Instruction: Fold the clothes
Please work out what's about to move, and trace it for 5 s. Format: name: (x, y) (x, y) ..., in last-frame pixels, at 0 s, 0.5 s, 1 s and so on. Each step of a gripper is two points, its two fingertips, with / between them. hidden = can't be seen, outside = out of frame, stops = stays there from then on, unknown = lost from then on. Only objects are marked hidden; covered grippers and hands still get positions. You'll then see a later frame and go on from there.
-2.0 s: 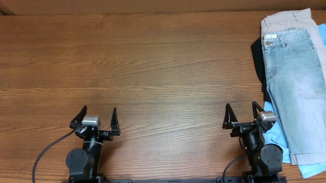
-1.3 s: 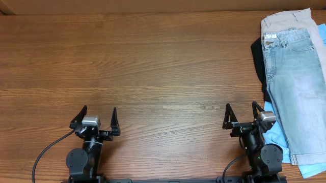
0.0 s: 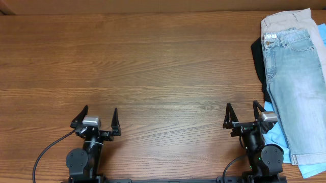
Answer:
robot's left gripper: (88, 106)/(115, 108) (86, 102)/(116, 107) (81, 73)/(110, 74) (89, 68)/(115, 67) (88, 62)/(115, 61) (96, 66)/(120, 64) (101, 68)/(124, 66) (99, 67)/(123, 65) (100, 65)/(122, 63) (95, 64)/(118, 63) (93, 64)/(117, 63)
robot's right gripper: (229, 104)/(254, 102) (237, 99)/(264, 97) (245, 74)/(277, 76) (227, 57)/(254, 59) (273, 68)/(294, 80) (282, 79)/(300, 90) (285, 84)/(291, 88) (277, 82)/(289, 88) (273, 80)/(282, 84) (261, 79)/(276, 83) (265, 86)/(280, 89)

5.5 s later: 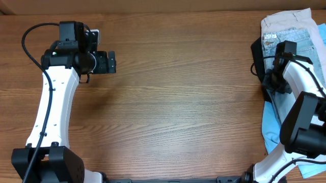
light blue denim shorts: (296, 93) (284, 92) (231, 96) (204, 98) (204, 98) (204, 98) (180, 91) (157, 89) stops
robot's left gripper: (91, 64)/(115, 63) (90, 62)/(115, 60) (83, 61)/(108, 59) (103, 53)/(127, 54) (159, 56)/(180, 66) (164, 79)/(182, 91) (137, 77)/(157, 82) (126, 49)/(148, 56) (165, 76)/(184, 90) (159, 88)/(169, 94) (166, 86)/(166, 86)
robot's right gripper: (275, 88)/(278, 90) (268, 81)/(268, 81) (171, 87)/(181, 85) (209, 63)/(227, 65) (223, 60)/(240, 63) (234, 60)/(250, 65) (232, 62)/(248, 67) (222, 59)/(238, 63) (239, 58)/(255, 64) stops

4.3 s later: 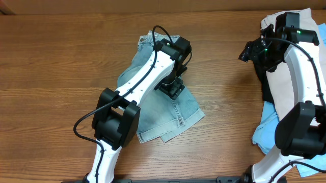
light blue denim shorts: (157, 89) (157, 89) (157, 89) (157, 89) (157, 89) (146, 86) (133, 86) (122, 91) (115, 93) (115, 93) (110, 92)
robot's left gripper: (157, 87)/(173, 97) (166, 87)/(166, 87) (164, 83)/(175, 86) (159, 85)/(177, 91) (157, 92)/(157, 92) (100, 68)/(100, 67) (36, 86)/(47, 79) (69, 60)/(94, 56) (115, 57)/(136, 68) (113, 64)/(126, 71) (115, 70)/(115, 71)
robot's right gripper: (240, 58)/(256, 65) (240, 58)/(256, 64) (239, 58)/(256, 64) (240, 57)/(256, 64) (240, 57)/(256, 63) (226, 56)/(241, 62) (185, 62)/(202, 63) (191, 63)/(207, 66) (210, 59)/(226, 64) stops

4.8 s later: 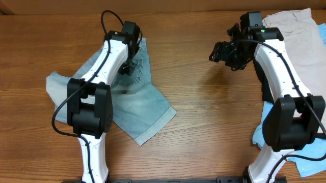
light blue denim shorts: (115, 93) (102, 89) (88, 86) (83, 84) (83, 84) (87, 85) (109, 81) (127, 79) (146, 76) (121, 80) (116, 80)
robot's left gripper: (118, 70)/(120, 70) (73, 41)/(74, 41) outside/(24, 59) (50, 49)/(70, 38) (68, 46)/(92, 43) (69, 46)/(94, 44) (79, 41)/(104, 40) (119, 46)/(139, 55) (121, 67)/(139, 73) (95, 77)/(117, 74) (94, 78)/(111, 68)
robot's right gripper: (210, 59)/(226, 63) (204, 59)/(219, 63) (168, 69)/(184, 68) (145, 98)/(158, 96) (150, 97)/(161, 97) (161, 101)/(161, 101) (213, 51)/(223, 54) (205, 47)/(221, 54) (187, 56)/(206, 61) (178, 62)/(198, 66) (143, 89)/(161, 87)

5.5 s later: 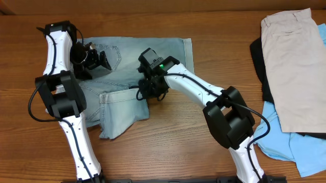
light blue denim shorts: (116, 80) (122, 77) (131, 74) (131, 74) (131, 74) (131, 74) (133, 74) stops
robot's left gripper: (94, 78)/(112, 68) (95, 77)/(114, 68) (97, 60)/(118, 55) (66, 35)/(95, 31) (63, 36)/(92, 31) stops
robot's right gripper: (145, 96)/(146, 96) (192, 73)/(193, 73) (209, 68)/(222, 73) (157, 63)/(174, 62) (154, 76)/(169, 74) (172, 80)/(172, 80) (189, 93)/(189, 93) (182, 84)/(186, 84) (171, 65)/(190, 64) (181, 69)/(194, 67) (184, 76)/(188, 75)

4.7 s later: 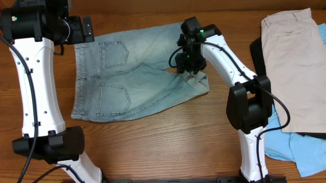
light blue denim shorts: (134, 74) (134, 74) (136, 76) (137, 79) (138, 80) (138, 80) (140, 76) (141, 74) stops
robot's left gripper: (62, 38)/(92, 33) (62, 39)/(92, 34) (62, 43)/(92, 39) (62, 43)/(92, 39) (62, 43)/(92, 39) (63, 40)/(93, 36) (79, 53)/(104, 49) (80, 50)/(106, 47) (63, 60)/(92, 52) (77, 112)/(96, 99) (85, 124)/(92, 112)
robot's right gripper: (179, 71)/(190, 70) (188, 81)/(188, 81) (199, 101)/(199, 101) (183, 119)/(200, 118) (204, 82)/(219, 85) (203, 85)/(210, 86) (203, 72)/(203, 72) (207, 67)/(221, 69) (224, 54)/(245, 60) (202, 83)/(224, 88) (197, 96)/(218, 100)

